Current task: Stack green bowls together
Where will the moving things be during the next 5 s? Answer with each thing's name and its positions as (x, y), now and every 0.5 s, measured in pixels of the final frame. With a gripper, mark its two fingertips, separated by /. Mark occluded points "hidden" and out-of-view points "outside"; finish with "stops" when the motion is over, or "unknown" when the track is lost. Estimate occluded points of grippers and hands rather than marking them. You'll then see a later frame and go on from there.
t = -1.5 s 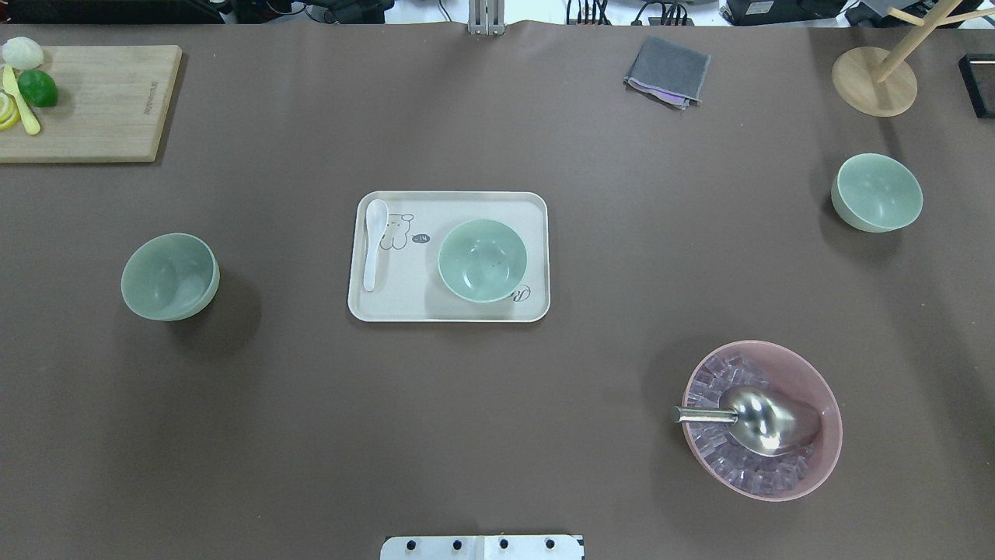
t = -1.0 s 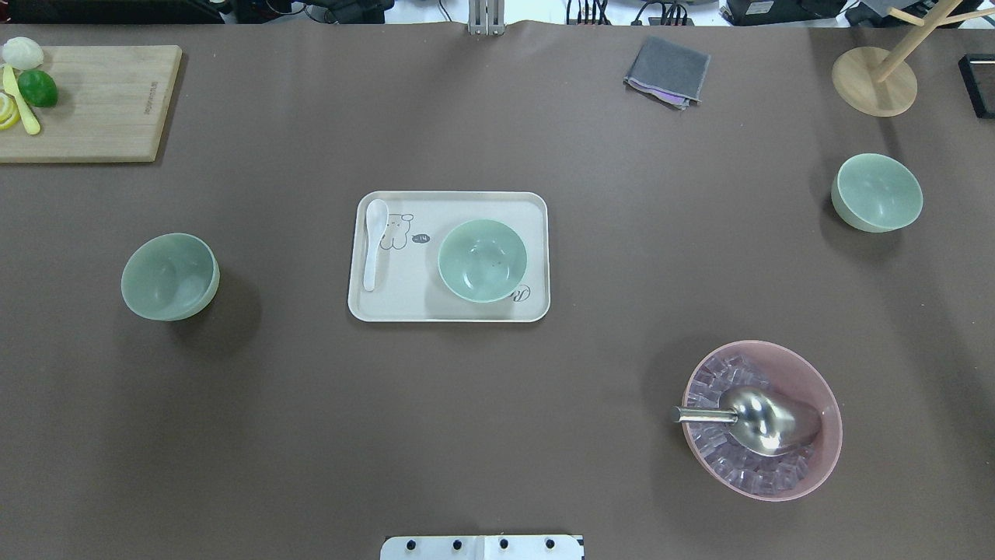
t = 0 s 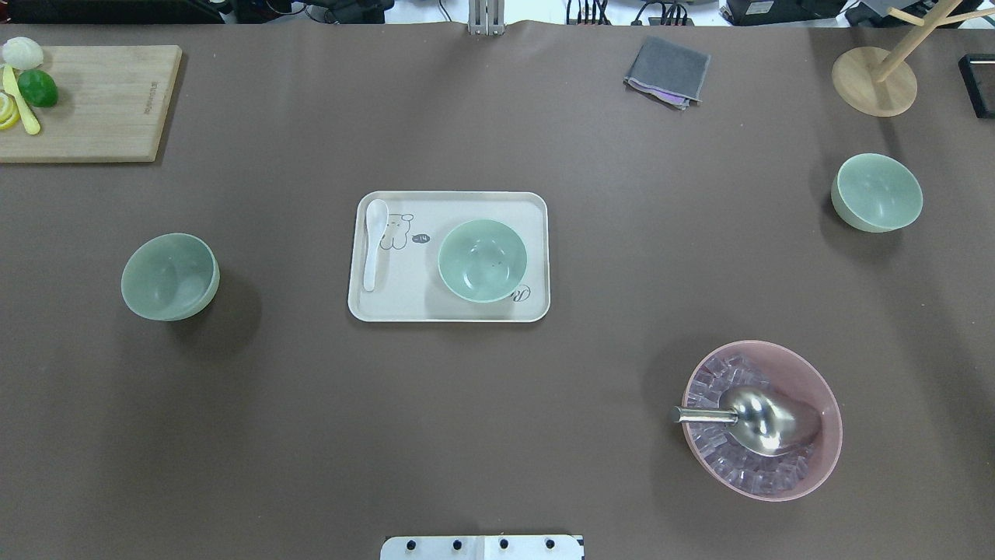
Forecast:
robot's left gripper: outside outside outside outside outside outside outside outside outside outside outside/(44, 184)

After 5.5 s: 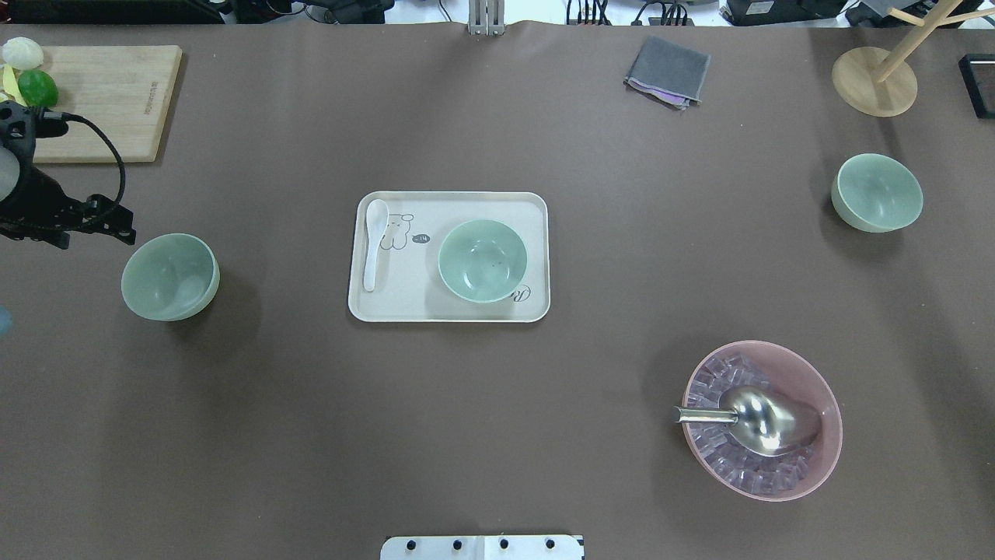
robot's left gripper: (67, 240)/(129, 237) (88, 254)/(144, 252) (110, 265)/(147, 264) (115, 268)/(146, 268) (119, 269)/(142, 269) (125, 269)/(137, 269) (125, 269)/(137, 269) (128, 272)/(139, 272) (132, 274)/(139, 274) stops

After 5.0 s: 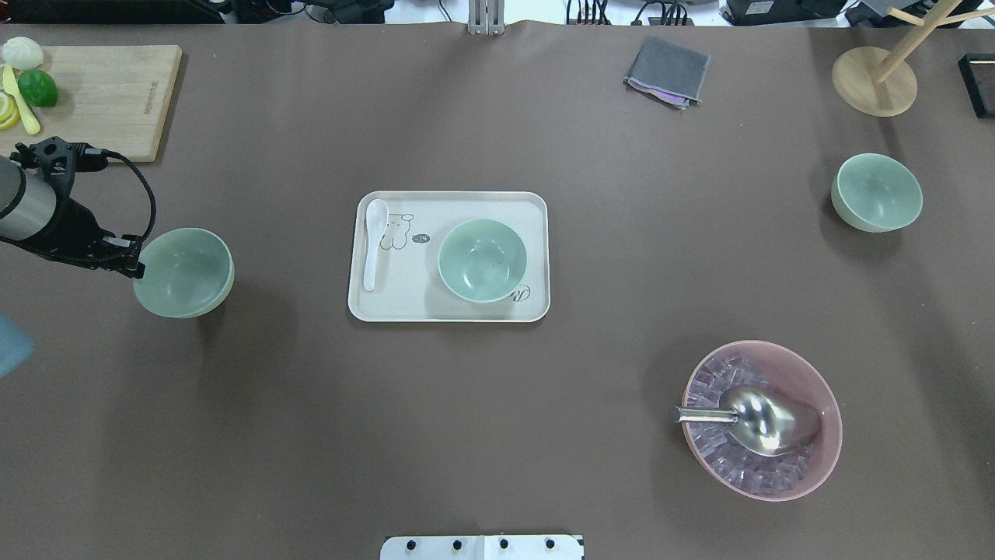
green bowl: (183, 272) (191, 255) (226, 222) (260, 198) (285, 200) (311, 203) (325, 204) (326, 204) (350, 208) (393, 216) (430, 228)
green bowl: (877, 193) (877, 193) (877, 193) (877, 193) (877, 193) (877, 193) (875, 193) (873, 195) (869, 187) (863, 171) (858, 160)
robot's left gripper: (138, 272)/(141, 272) (142, 256)/(145, 256) (176, 224)/(179, 224) (216, 197)/(219, 197) (235, 190)/(238, 190) (266, 207)/(269, 206) (273, 210)/(276, 210) (274, 210)/(277, 209) (279, 209)/(282, 208) (336, 228)/(339, 228) (392, 230)/(395, 229)
robot's right gripper: outside outside (951, 172)/outside (913, 184)/(973, 180) (899, 191)/(954, 187) (892, 195)/(945, 191) (894, 196)/(931, 192) (907, 195)/(911, 195) (907, 187)/(910, 186) (900, 167)/(903, 167) (894, 156)/(897, 156)

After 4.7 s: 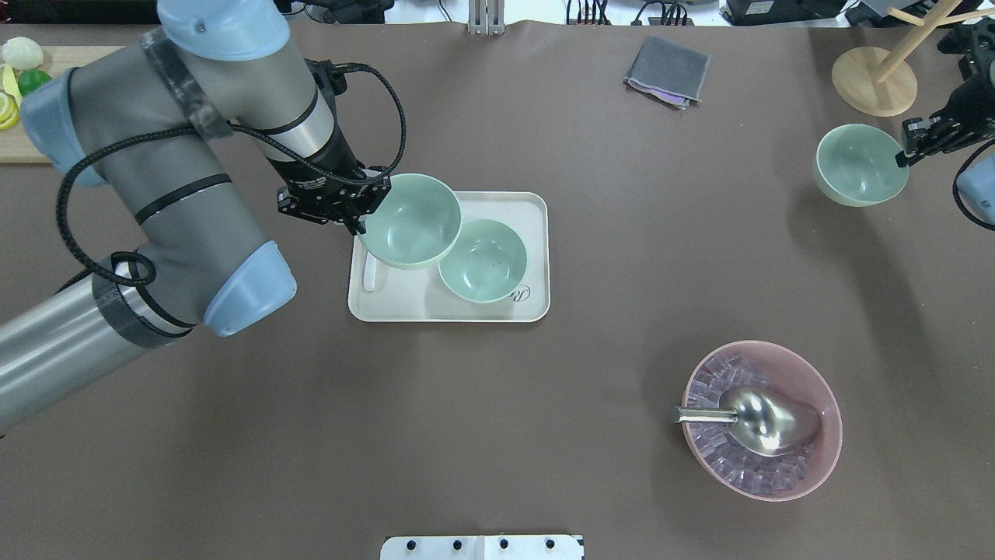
green bowl: (409, 219) (443, 233) (475, 246) (479, 248) stops
robot's left gripper: (359, 229)/(362, 228) (405, 234)/(407, 234) (426, 252)/(429, 252) (434, 257)/(436, 257) stops

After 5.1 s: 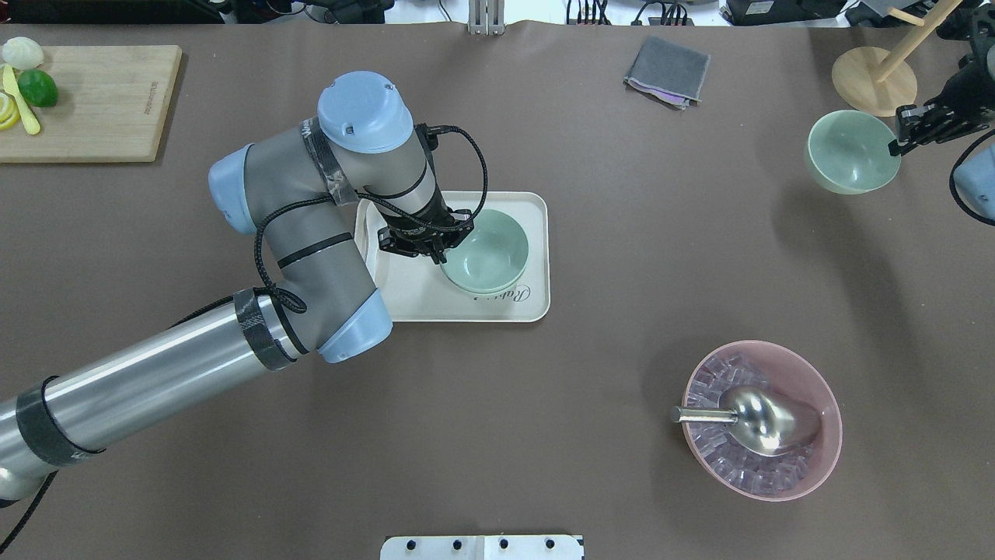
green bowl: (852, 151) (852, 151) (841, 136) (798, 104) (687, 145) (575, 207) (515, 225) (496, 229) (489, 235) (482, 241) (483, 243)
robot's left gripper: (439, 258)/(441, 257) (428, 257)/(455, 251) (408, 241)/(466, 227) (323, 203)/(386, 194) (195, 156)/(260, 154) (165, 149)/(230, 146) (155, 155)/(219, 152) stops
robot's right gripper: (891, 151)/(893, 151) (890, 151)/(893, 151) (883, 143)/(886, 143) (855, 111)/(858, 111) (753, 139)/(756, 139) (627, 203)/(631, 203) (565, 228)/(568, 228) (544, 227)/(547, 227) (533, 233)/(536, 233) (528, 238)/(531, 238) (529, 241)/(532, 241)

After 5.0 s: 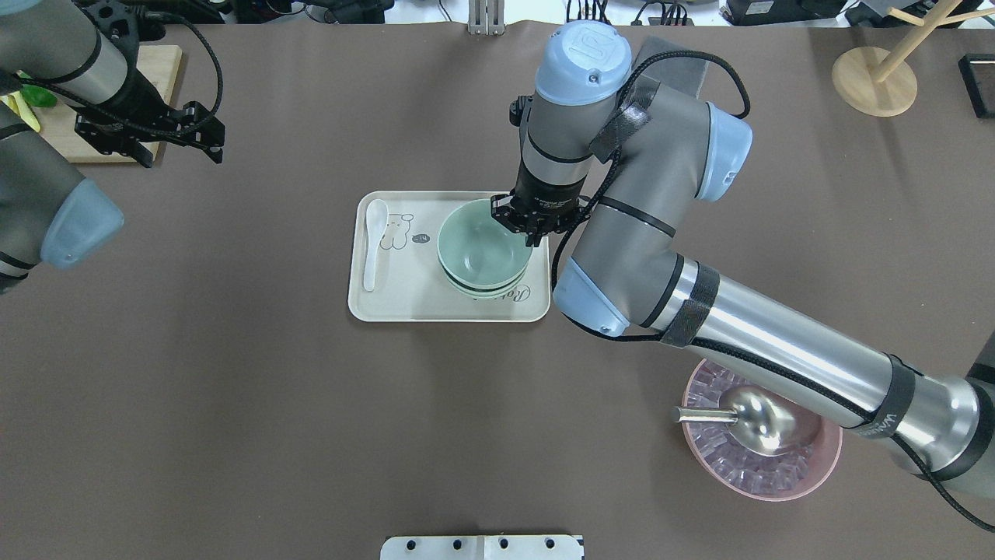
robot's left gripper: (153, 161)/(218, 158) (155, 161)/(219, 158) (156, 161)/(220, 158) (156, 161)/(220, 157) (156, 161)/(220, 157) (156, 162)/(220, 158) (157, 162)/(221, 158) (157, 162)/(221, 158) (158, 161)/(221, 157) (132, 150)/(196, 147) (31, 132)/(99, 130)
robot's right gripper: (529, 241)/(532, 241) (527, 242)/(530, 242) (527, 243)/(530, 243) (525, 243)/(528, 243) (524, 242)/(528, 242) (524, 244)/(527, 244) (525, 246)/(528, 246) (524, 247)/(529, 247) (504, 239)/(539, 239) (524, 197)/(587, 202) (712, 163)/(776, 157)

